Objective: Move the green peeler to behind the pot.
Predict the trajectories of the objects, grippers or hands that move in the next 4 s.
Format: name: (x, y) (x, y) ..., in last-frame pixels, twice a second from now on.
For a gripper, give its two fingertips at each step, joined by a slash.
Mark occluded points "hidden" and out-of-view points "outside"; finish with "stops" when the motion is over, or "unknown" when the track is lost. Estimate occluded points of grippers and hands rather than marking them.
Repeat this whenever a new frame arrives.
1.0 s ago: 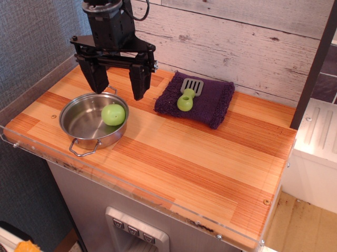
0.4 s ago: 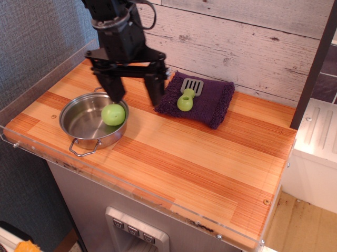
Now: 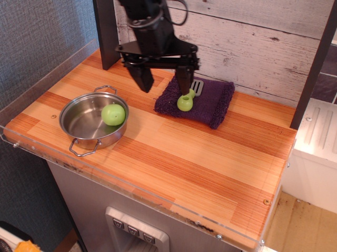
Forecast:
grey spatula with green handle: (189, 94) (189, 94) (189, 94) (189, 94) (192, 90) (161, 65) (139, 72) (132, 81) (130, 82)
black robot gripper: (146, 92)/(185, 95) (163, 90)/(201, 95) (172, 95)/(209, 100) (176, 101)/(201, 105) (182, 97)/(197, 100) (151, 72)/(164, 75) (128, 80)/(141, 83) (117, 79)/(141, 84) (136, 57)/(168, 63)

